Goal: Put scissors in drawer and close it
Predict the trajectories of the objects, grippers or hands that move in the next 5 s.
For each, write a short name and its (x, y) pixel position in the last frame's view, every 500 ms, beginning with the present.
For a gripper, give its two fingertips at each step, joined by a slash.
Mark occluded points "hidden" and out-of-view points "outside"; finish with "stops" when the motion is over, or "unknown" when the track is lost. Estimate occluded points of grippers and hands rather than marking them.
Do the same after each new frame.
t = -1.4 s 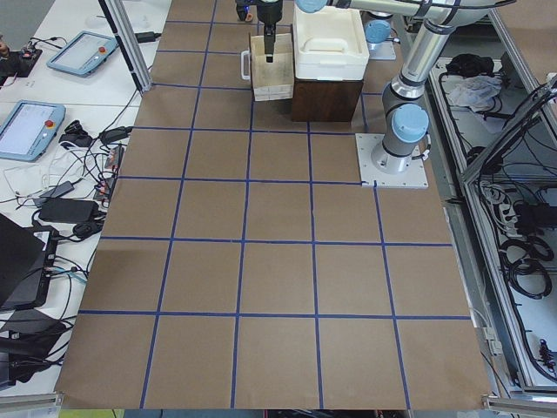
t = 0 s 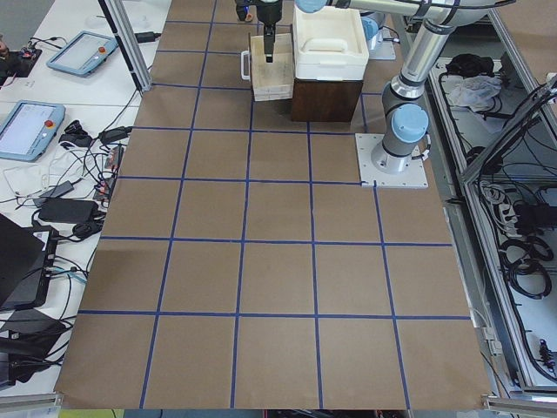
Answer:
robot's right gripper: outside outside outside (252, 2)/(236, 2) (253, 6)/(237, 7) (253, 8)/(238, 9) (253, 8)/(239, 10) (253, 10)/(240, 12) (249, 11)/(243, 12) (247, 6)/(241, 7) outside

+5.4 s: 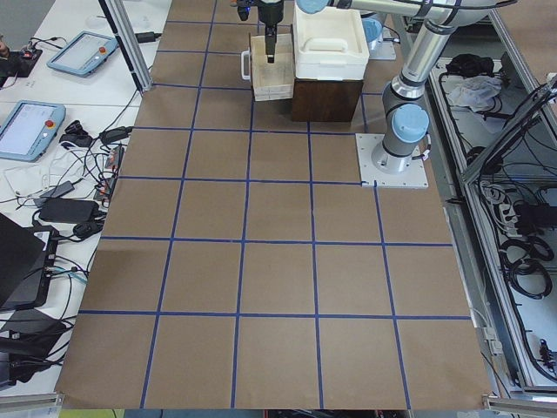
orange-handled scissors: (239, 2) (241, 5) (252, 23) (263, 43) (270, 58) (272, 64) (273, 71) stops
robot's left gripper: (271, 63)/(272, 46) (271, 63)/(272, 46) (271, 63)/(272, 46) (271, 63)/(272, 46) (271, 63)/(272, 46) (271, 63)/(272, 46) (271, 63)/(272, 46) (268, 64)/(269, 47) (253, 60)/(254, 42) (232, 60)/(234, 43) (223, 68)/(222, 52)
robot's right gripper: outside outside (253, 19)/(246, 19) (269, 41)/(261, 41) (276, 55)/(269, 56) (277, 62)/(270, 63) (280, 59)/(264, 60) (263, 37)/(246, 31) (254, 16)/(245, 3) (252, 0)/outside outside

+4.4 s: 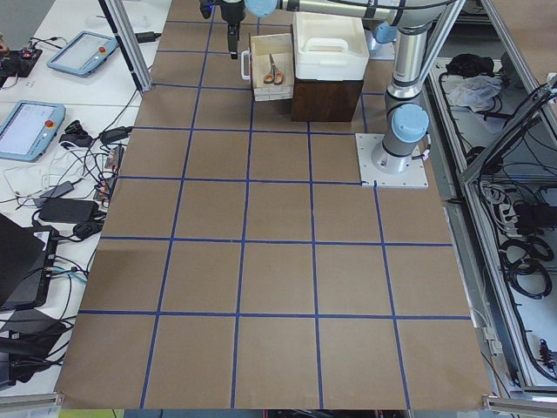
robot's left gripper: (235, 60)/(237, 42) (223, 67)/(223, 51) (226, 73)/(224, 58) (231, 81)/(229, 67) (231, 85)/(229, 71) (234, 86)/(231, 73) (236, 85)/(234, 72) (239, 85)/(237, 72) (241, 85)/(239, 72) (244, 82)/(242, 70) (247, 83)/(245, 71)
robot's right gripper: (253, 6)/outside outside outside outside outside outside stops

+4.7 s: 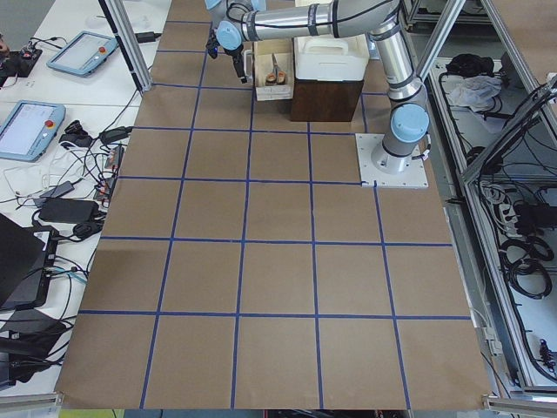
orange-handled scissors: (276, 73) (279, 73) (283, 72) (287, 72) (290, 72) hidden hidden hidden hidden hidden hidden
wooden drawer with white handle: (274, 67) (278, 67) (282, 66) (286, 66) (292, 66) (298, 66) (304, 66) (307, 66) stops
robot's left gripper: (245, 83)/(243, 70) (249, 84)/(247, 71) (253, 83)/(251, 71) (258, 83)/(256, 71) (264, 82)/(261, 70) (269, 80)/(267, 68) (275, 82)/(273, 69) (279, 82)/(277, 70) stops

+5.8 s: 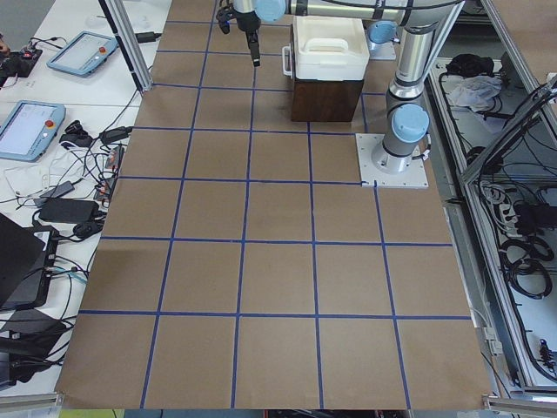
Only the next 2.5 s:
robot's left gripper: (257, 67)/(253, 51) (268, 55)/(264, 38) (271, 61)/(266, 43) (266, 63)/(261, 45) stops

